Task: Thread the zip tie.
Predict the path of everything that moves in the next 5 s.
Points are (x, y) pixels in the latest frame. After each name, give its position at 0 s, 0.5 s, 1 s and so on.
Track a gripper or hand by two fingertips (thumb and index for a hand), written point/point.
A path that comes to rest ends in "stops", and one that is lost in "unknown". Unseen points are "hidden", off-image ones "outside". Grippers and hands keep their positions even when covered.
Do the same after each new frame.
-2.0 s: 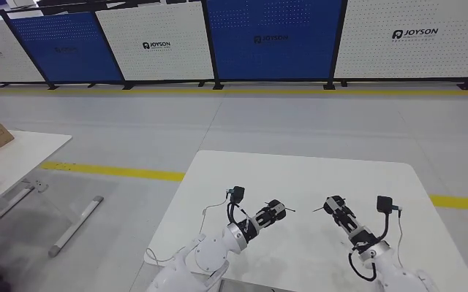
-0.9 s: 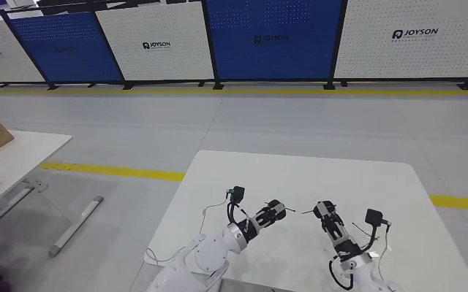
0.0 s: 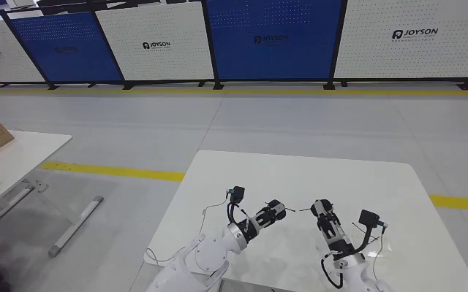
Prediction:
robot's right gripper: (315, 200)/(315, 200) (315, 200)/(315, 200) (315, 200)/(316, 200) (315, 203)/(315, 203) (309, 200)/(309, 200) (309, 200)/(309, 200) (309, 201)/(310, 201) (307, 200)/(307, 200) (306, 200)/(306, 200) (306, 200)/(306, 200) (313, 200)/(313, 200)

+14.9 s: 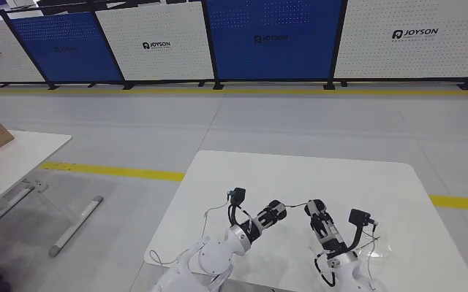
black zip tie: (279, 205) (279, 205) (279, 204) (279, 199) (280, 200) (282, 201) (284, 203) (286, 205) (288, 208) stops
robot's left gripper: (284, 204)/(285, 203) (285, 204)/(285, 203) (285, 203)/(286, 203) (282, 197)/(282, 196) (283, 198)/(283, 198) (287, 201)/(287, 201) (288, 201)/(288, 201) (290, 204)/(290, 204) (291, 206)/(291, 206) (291, 207)/(291, 207) (295, 208)/(295, 208)
robot's right gripper: (308, 200)/(309, 200) (307, 200)/(307, 200) (305, 201)/(306, 201) (310, 206)/(326, 210) (297, 211)/(326, 212) (289, 216)/(320, 213) (290, 214)/(321, 210) (291, 210)/(304, 207) (290, 211)/(303, 207) (296, 209)/(298, 208) (295, 209)/(295, 209)

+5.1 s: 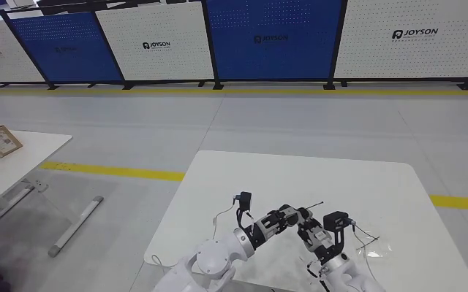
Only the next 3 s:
black zip tie: (289, 210) (287, 209) (286, 210) (281, 203) (269, 196) (255, 192) (251, 192)
black zip tie: (308, 207) (298, 211) (296, 216) (292, 209) (278, 202) (263, 198) (258, 198)
robot's left gripper: (296, 208)/(296, 208) (296, 205)/(296, 205) (296, 206)/(296, 206) (289, 201)/(289, 201) (265, 192)/(265, 192) (263, 191)/(263, 190) (253, 192)/(253, 192)
robot's right gripper: (294, 209)/(294, 209) (292, 211)/(293, 211) (292, 213)/(293, 213) (295, 211)/(299, 209) (335, 211)/(354, 211) (338, 209)/(356, 211) (370, 207)/(379, 214)

